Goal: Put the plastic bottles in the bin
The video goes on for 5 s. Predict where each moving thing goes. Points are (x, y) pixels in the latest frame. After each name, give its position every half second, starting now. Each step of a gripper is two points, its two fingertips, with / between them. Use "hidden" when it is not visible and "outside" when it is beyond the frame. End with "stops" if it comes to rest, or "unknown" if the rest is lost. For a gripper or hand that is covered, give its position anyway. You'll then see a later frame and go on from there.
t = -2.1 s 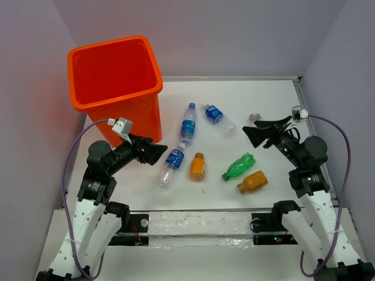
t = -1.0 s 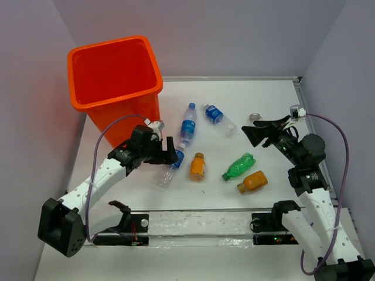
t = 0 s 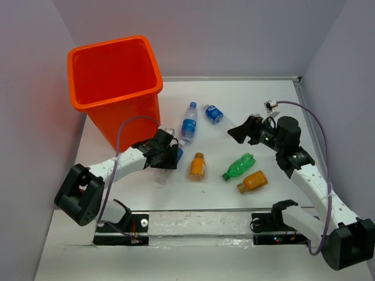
white-capped water bottle: (171, 162) (177, 120) (143, 66) (113, 35) hidden hidden hidden hidden hidden hidden hidden
orange juice bottle: (197, 167) (197, 167) (197, 168) (197, 167) (198, 141) (174, 79) (140, 97) hidden hidden hidden hidden
robot's left gripper: (163, 166)/(176, 167) (171, 127)/(184, 129) (130, 67)/(147, 63) (105, 52)/(126, 42) (107, 63)/(131, 55) (129, 122)/(148, 126) (147, 148)/(162, 150) (166, 152)/(182, 155) (184, 145)/(204, 148) (179, 126)/(198, 127) (174, 122)/(192, 123)
robot's right gripper: (227, 131)/(239, 130) (198, 154)/(213, 154) (189, 164)/(203, 164) (192, 163)/(201, 163) (196, 145)/(205, 143) (170, 74)/(180, 70) (124, 68)/(138, 60) (145, 77)/(160, 64) (209, 124)/(223, 116) (237, 132)/(252, 130) (230, 136)/(248, 134)

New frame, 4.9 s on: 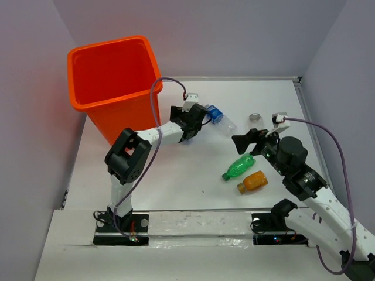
blue-capped water bottle: (189, 124) hidden hidden hidden (190, 78) (124, 62) hidden hidden hidden hidden hidden
white-capped water bottle: (220, 119) (220, 119) (219, 119) (220, 121) (219, 120) (200, 110) (155, 76) (128, 77) hidden (121, 108) (121, 108)
robot's left gripper: (174, 121)/(192, 122) (175, 124)/(192, 126) (178, 127)/(189, 129) (187, 113)/(200, 114) (184, 72)/(198, 74) (98, 63)/(115, 54) (97, 88)/(120, 79) (102, 109)/(125, 109) (147, 109)/(163, 115) (217, 148)/(234, 158) (227, 160)/(241, 172)
robot's right gripper: (233, 135)/(251, 132) (224, 127)/(243, 126) (217, 122)/(233, 118) (220, 126)/(228, 124) (224, 129)/(233, 128) (203, 125)/(211, 120) (160, 93)/(168, 85) (120, 79)/(135, 69) (209, 76)/(227, 71) (250, 136)/(268, 142) (255, 128)/(273, 136)

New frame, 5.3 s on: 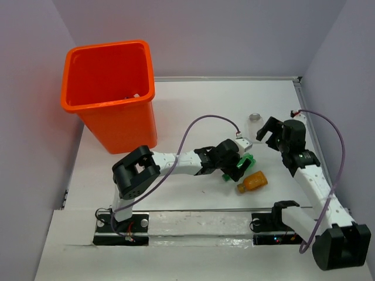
green plastic bottle: (240, 167) (236, 167) (226, 162) (219, 152) (211, 128) (163, 79) (107, 48) hidden hidden hidden hidden
orange juice bottle: (253, 182) (253, 182) (253, 182) (254, 182) (252, 178) (242, 160) (215, 115) (163, 80) (132, 87) hidden hidden
robot's left gripper: (230, 162)/(243, 175) (232, 162)/(243, 172) (218, 162)/(229, 169) (211, 151)/(224, 157) (207, 137)/(220, 144) (151, 70)/(169, 68) (100, 62)/(123, 52) (84, 87)/(108, 86) (103, 102)/(126, 110) (147, 121)/(161, 140) (164, 149)/(172, 166)
robot's right gripper: (259, 132)/(277, 140) (258, 152)/(275, 163) (251, 173)/(270, 184) (246, 177)/(264, 189) (243, 174)/(254, 183) (231, 155)/(240, 161) (217, 107)/(226, 109) (140, 64)/(153, 56) (120, 79)/(139, 66) (236, 68)/(257, 68) (247, 119)/(266, 121)

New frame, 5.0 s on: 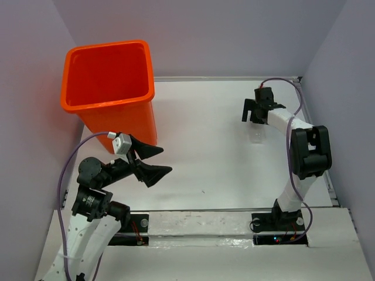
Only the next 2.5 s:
clear bottle with silver cap: (256, 128) (252, 123) (206, 88) hidden (114, 102) (114, 102)
robot's right gripper: (247, 119)/(266, 121) (243, 124)/(257, 125) (168, 65)/(186, 57) (109, 77)/(129, 62) (148, 63)/(173, 47) (245, 125)/(266, 125)

